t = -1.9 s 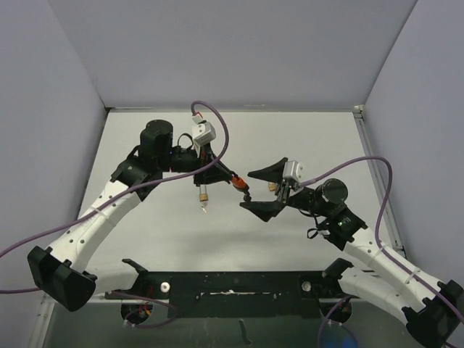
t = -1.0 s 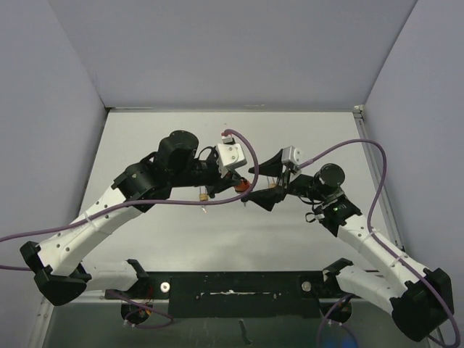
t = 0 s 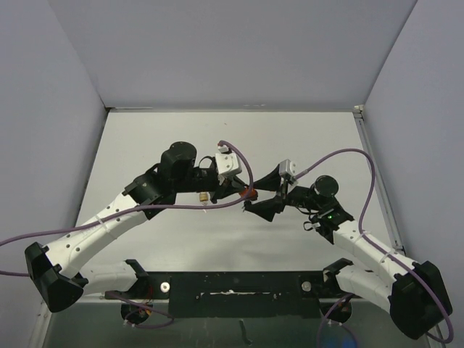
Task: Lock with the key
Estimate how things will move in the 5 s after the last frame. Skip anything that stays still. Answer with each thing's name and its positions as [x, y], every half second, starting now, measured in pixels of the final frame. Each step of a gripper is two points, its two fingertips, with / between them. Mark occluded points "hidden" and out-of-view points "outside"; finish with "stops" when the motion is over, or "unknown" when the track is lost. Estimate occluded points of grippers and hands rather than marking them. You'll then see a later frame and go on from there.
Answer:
orange padlock: [248, 194] [250, 196] [251, 196] [250, 196] [249, 197] [248, 199] [249, 199] [248, 196] [249, 192] [252, 185] [253, 181]
black-headed keys: [247, 205] hidden [257, 214] [255, 214] [254, 213] [253, 213] [252, 213] [253, 211] [256, 207] [258, 200] [261, 197]
robot's left gripper: [245, 186]/[246, 188] [246, 191]/[247, 193] [247, 192]/[247, 194] [246, 191]/[247, 193] [247, 191]/[247, 193] [248, 192]/[248, 194] [249, 192]/[249, 194] [249, 191]/[249, 193] [250, 189]/[250, 191] [252, 182]/[252, 184] [254, 178]/[254, 181]
robot's right gripper: [245, 207]/[248, 186] [243, 206]/[245, 191] [241, 206]/[243, 193] [241, 205]/[242, 197] [240, 206]/[241, 197] [241, 209]/[241, 200] [242, 208]/[242, 199] [241, 205]/[241, 196] [243, 201]/[243, 191] [245, 193]/[245, 183] [245, 188]/[246, 179]

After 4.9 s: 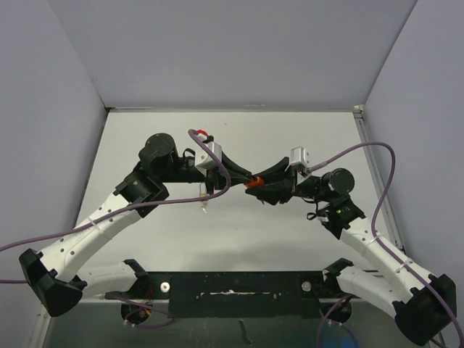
orange padlock: [253, 181] [253, 179] [254, 173] [254, 169] [252, 166] [251, 162] [247, 166] hidden [228, 178] [233, 181] [233, 181]
black-headed keys: [261, 197] [260, 197] [259, 190] [259, 185] [257, 182] [253, 179] [246, 185] [239, 197] [231, 197] stops
robot's left gripper: [254, 179]/[254, 181] [257, 177]/[257, 179] [258, 172]/[258, 174] [259, 167]/[259, 170] [255, 167]/[255, 169] [255, 161]/[256, 164] [251, 162]/[251, 165] [243, 172]/[243, 174] [234, 165]/[235, 167] [239, 169]/[239, 171] [239, 169]/[239, 171]
robot's right gripper: [245, 189]/[246, 179] [245, 187]/[246, 177] [246, 180]/[247, 170] [245, 174]/[245, 163] [241, 172]/[242, 161] [237, 167]/[237, 156] [230, 170]/[231, 159] [229, 183]/[231, 173] [237, 199]/[248, 169] [235, 196]/[243, 179] [230, 194]/[233, 183]

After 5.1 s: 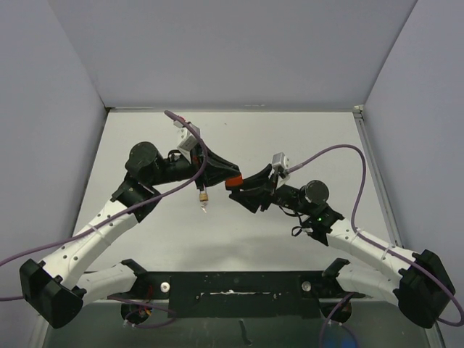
orange padlock: [233, 181] [235, 180] [233, 176] [232, 172] [228, 169] [224, 168] [212, 139] [216, 149] [228, 176] [231, 185] [233, 186]
black-headed keys: [234, 196] [238, 198] [236, 194] [235, 191] [234, 188] [230, 190] [233, 219] [244, 206] [258, 181] [250, 184] [247, 182]
robot's left gripper: [239, 169]/[239, 171] [241, 168]/[241, 170] [240, 164]/[241, 165] [233, 158]/[234, 159] [228, 154]/[228, 156] [224, 155]/[224, 156] [203, 113]/[204, 115] [212, 137]/[212, 138] [231, 167]/[232, 168] [233, 178]/[234, 179] [236, 177]/[237, 178]
robot's right gripper: [230, 194]/[233, 183] [231, 191]/[233, 185] [232, 187]/[233, 185] [231, 185]/[232, 182] [231, 182]/[232, 179] [225, 184]/[226, 181] [231, 235]/[232, 233] [243, 206]/[245, 204] [256, 179]/[259, 178] [249, 186]/[251, 185] [244, 182]/[247, 181]

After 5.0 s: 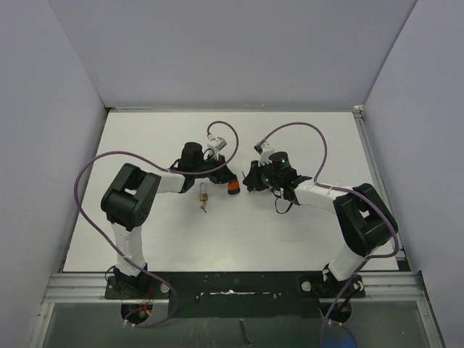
robot's left gripper: [235, 177]/[236, 178] [231, 171]/[236, 174] [232, 175]/[237, 177] [228, 168]/[239, 174] [220, 167]/[232, 172] [199, 160]/[214, 164] [170, 165]/[188, 163] [158, 172]/[176, 166] [158, 176]/[175, 168] stops
robot's right gripper: [244, 182]/[247, 181] [247, 183]/[249, 182] [244, 180]/[246, 180] [240, 184]/[242, 183] [238, 184]/[245, 182] [232, 170]/[245, 164] [206, 192]/[224, 175] [202, 197]/[209, 191] [197, 199]/[209, 190] [198, 200]/[209, 191] [196, 202]/[207, 195]

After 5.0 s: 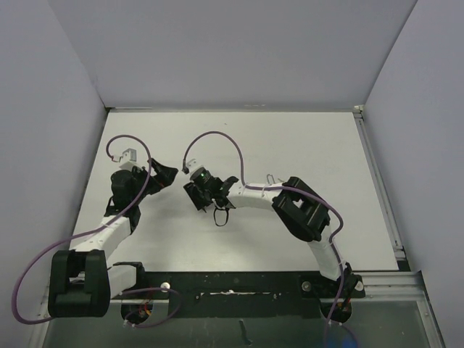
long-shackle brass padlock: hidden hidden hidden hidden [221, 166] [238, 162] [241, 165] [241, 171] [239, 177] stops
small silver keys: [204, 207] [204, 207] [204, 207] [210, 210] hidden hidden hidden [252, 190] [247, 194] stops
robot's left gripper: [159, 177]/[176, 169] [160, 176]/[177, 169] [161, 177]/[176, 170] [166, 170]/[179, 165] [167, 163]/[181, 156] [182, 160]/[187, 159] [212, 159]/[218, 170] [223, 164]/[225, 180] [233, 160]/[237, 173] [233, 161]/[237, 171] [235, 167]/[235, 169]
robot's right gripper: [196, 202]/[207, 195] [196, 201]/[206, 194] [198, 200]/[206, 195] [204, 204]/[210, 197] [213, 177]/[220, 170] [240, 171]/[247, 164] [242, 176]/[245, 168] [245, 182]/[245, 174] [243, 188]/[242, 179] stops

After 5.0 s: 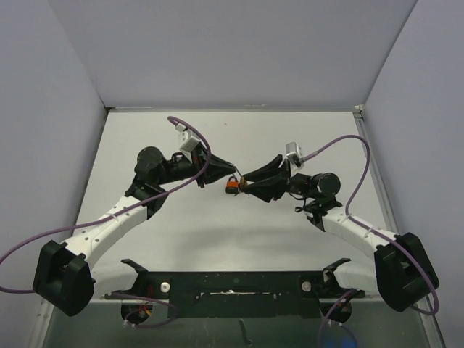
small silver keys: [248, 194] [243, 192] [241, 194] [239, 196] [237, 193] [237, 193] [237, 194] [237, 193] [236, 192] [235, 190] [236, 188]
robot's right gripper: [242, 187]/[242, 178] [237, 195]/[240, 175] [240, 191]/[243, 177] [233, 191]/[235, 183] [229, 189]/[231, 184] [228, 188]/[230, 183] [228, 186]/[230, 181] [229, 185]/[231, 180] [227, 189]/[229, 184] [226, 185]/[228, 180] [226, 181]/[228, 176]

